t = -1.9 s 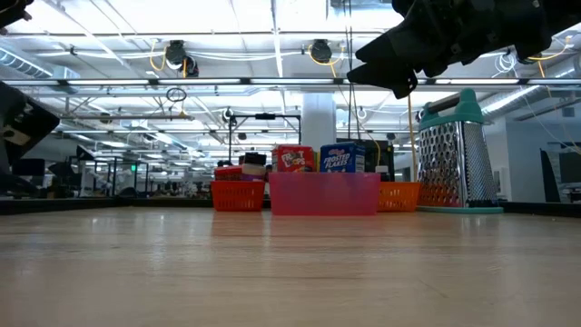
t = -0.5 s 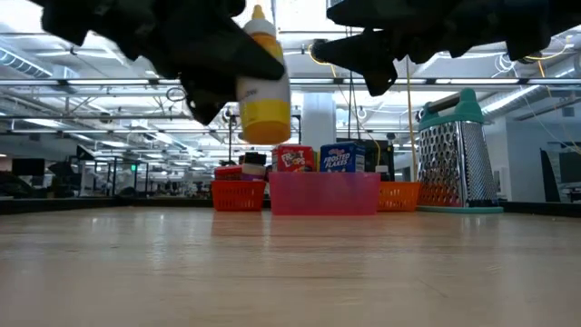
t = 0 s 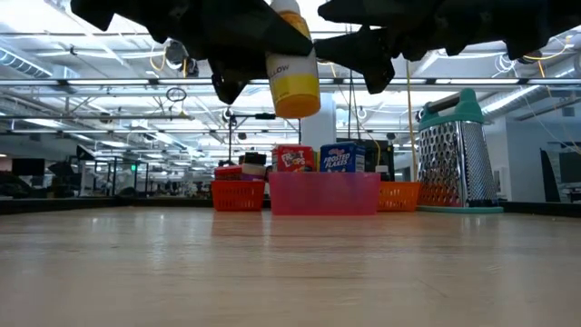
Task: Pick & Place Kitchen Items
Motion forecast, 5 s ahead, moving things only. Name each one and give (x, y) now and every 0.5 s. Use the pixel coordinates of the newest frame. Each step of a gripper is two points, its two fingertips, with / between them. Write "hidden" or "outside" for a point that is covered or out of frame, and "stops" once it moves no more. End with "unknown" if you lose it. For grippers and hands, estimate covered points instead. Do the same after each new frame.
yellow mustard bottle: (291, 55) (289, 61) (285, 65) (297, 56) (316, 56) (343, 77) (369, 98) (387, 115) (387, 126) (379, 130) (375, 132)
robot's left gripper: (306, 64)/(306, 49) (305, 72)/(305, 57) (301, 80)/(301, 66) (302, 81)/(300, 55) (277, 74)/(271, 37) (260, 68)/(251, 31) (260, 68)/(251, 31) (266, 71)/(261, 40) (274, 73)/(272, 45) (277, 71)/(276, 43) (277, 71)/(276, 43)
robot's right gripper: (312, 37)/(306, 66) (266, 44)/(267, 72) (263, 43)/(262, 58) (265, 43)/(263, 58) (302, 30)/(301, 41) (333, 50)/(336, 54) (365, 80)/(369, 81) (378, 108)/(384, 109) (382, 123)/(388, 123) (374, 134)/(381, 134) (378, 148)/(385, 147)

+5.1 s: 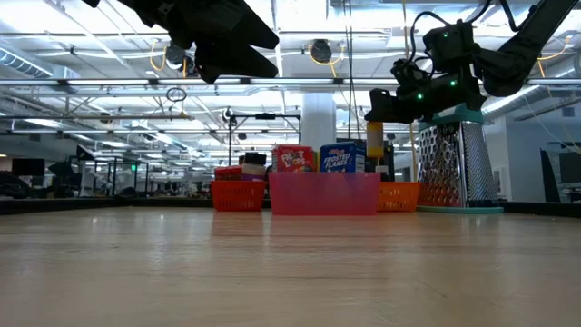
robot's left gripper: (277, 71)/(276, 43) (277, 71)/(276, 43) (278, 74)/(280, 50) (277, 46)/(278, 24) (247, 49)/(247, 31) (187, 77)/(183, 61) (163, 133)/(164, 120) stops
robot's right gripper: (378, 148)/(385, 147) (378, 154)/(387, 153) (372, 161)/(380, 161) (357, 128)/(362, 131) (390, 109)/(390, 116) (427, 124)/(423, 132) (443, 134)/(436, 141) (458, 80)/(452, 86) (455, 91)/(450, 97) stops

